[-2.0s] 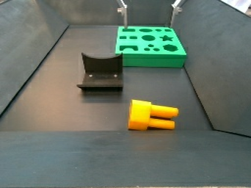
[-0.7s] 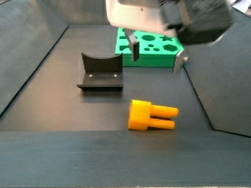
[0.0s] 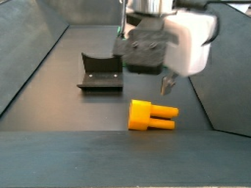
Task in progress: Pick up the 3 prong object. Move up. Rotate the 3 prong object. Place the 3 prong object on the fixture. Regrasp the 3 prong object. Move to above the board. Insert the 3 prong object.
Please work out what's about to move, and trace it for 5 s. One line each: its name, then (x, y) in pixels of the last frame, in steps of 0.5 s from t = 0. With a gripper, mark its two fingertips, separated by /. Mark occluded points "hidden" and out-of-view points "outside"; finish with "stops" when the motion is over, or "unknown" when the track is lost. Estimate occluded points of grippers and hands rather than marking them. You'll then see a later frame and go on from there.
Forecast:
orange three-prong object: (150, 115) (150, 115) (150, 115) (150, 115) (150, 115) (150, 115) (151, 115) (152, 114) (152, 114) (152, 111) (152, 108)
gripper: (142, 74)/(163, 92) (144, 82)/(155, 103) (141, 83)/(142, 105) (133, 93)/(128, 117) (134, 97)/(127, 121) (136, 99)/(130, 123) (139, 99)/(134, 123) (143, 99)/(136, 122) (146, 101)/(137, 123) (143, 106)/(139, 116) (142, 103)/(137, 112)

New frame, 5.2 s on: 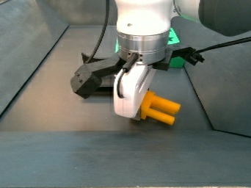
orange three-prong object: (152, 107) (157, 97) (163, 80) (170, 65) (174, 56) (171, 57) (168, 57) (165, 62) (163, 75) (159, 87) (158, 91)
gripper: (142, 103)/(138, 112) (144, 97)/(140, 107) (149, 80)/(146, 89) (162, 56)/(160, 64) (164, 57)/(157, 63) (166, 58)/(155, 62) (168, 59)/(154, 61) (169, 62)/(154, 62) (166, 76)/(152, 76) (163, 86)/(150, 86) (170, 85)/(141, 86)

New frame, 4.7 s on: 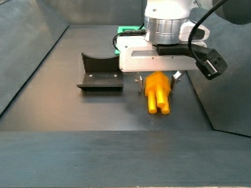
gripper: (168, 88)/(144, 89) (171, 79)/(142, 80) (176, 63)/(143, 64) (176, 58)/(146, 64) (172, 57)/(150, 67) (167, 55)/(155, 70) (162, 54)/(161, 71) (156, 54)/(167, 71) (151, 55)/(172, 70) (148, 57)/(176, 68) (145, 59)/(178, 65)

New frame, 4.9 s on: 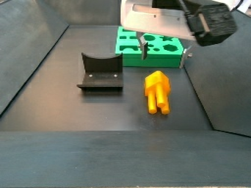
orange three-prong object: (158, 91) (158, 91) (158, 91) (158, 91) (158, 91) (159, 87) (161, 74) (165, 55) (170, 32) (160, 16) (140, 9)
gripper: (146, 59)/(178, 66) (144, 61)/(178, 63) (145, 66)/(177, 66) (144, 79)/(174, 79) (142, 89)/(171, 89) (150, 87)/(163, 87) (151, 75)/(165, 75) (153, 59)/(168, 59) (157, 39)/(173, 40) (147, 22)/(163, 23) (129, 16)/(145, 17)

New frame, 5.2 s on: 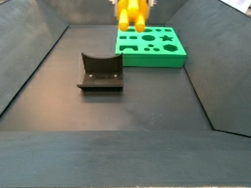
orange three-prong object: (133, 7) (119, 7) (108, 16) (100, 20) (101, 24) (104, 41) (103, 62) (102, 63) stops
gripper: (124, 16)/(139, 17) (111, 16)/(127, 17) (100, 19)/(116, 20) (92, 18)/(108, 19) (93, 16)/(108, 17) (96, 34)/(110, 33) (96, 55)/(108, 54) (95, 55)/(107, 55) (85, 49)/(114, 49) (81, 29)/(113, 29) (80, 7)/(113, 5)

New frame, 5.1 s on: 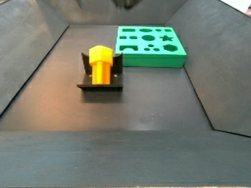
orange three-prong object: (101, 65) (101, 65) (101, 65) (101, 65) (101, 65) (101, 65) (101, 65) (101, 65) (101, 64) (102, 54) (103, 29)
gripper: (81, 5)/(114, 4) (82, 6)/(114, 4) (82, 9)/(115, 4) (82, 8)/(115, 5) (82, 6)/(117, 4) (81, 4)/(117, 3) (85, 26)/(118, 24) (89, 48)/(119, 45) (90, 63)/(118, 61) (97, 54)/(110, 52) (97, 33)/(111, 31)

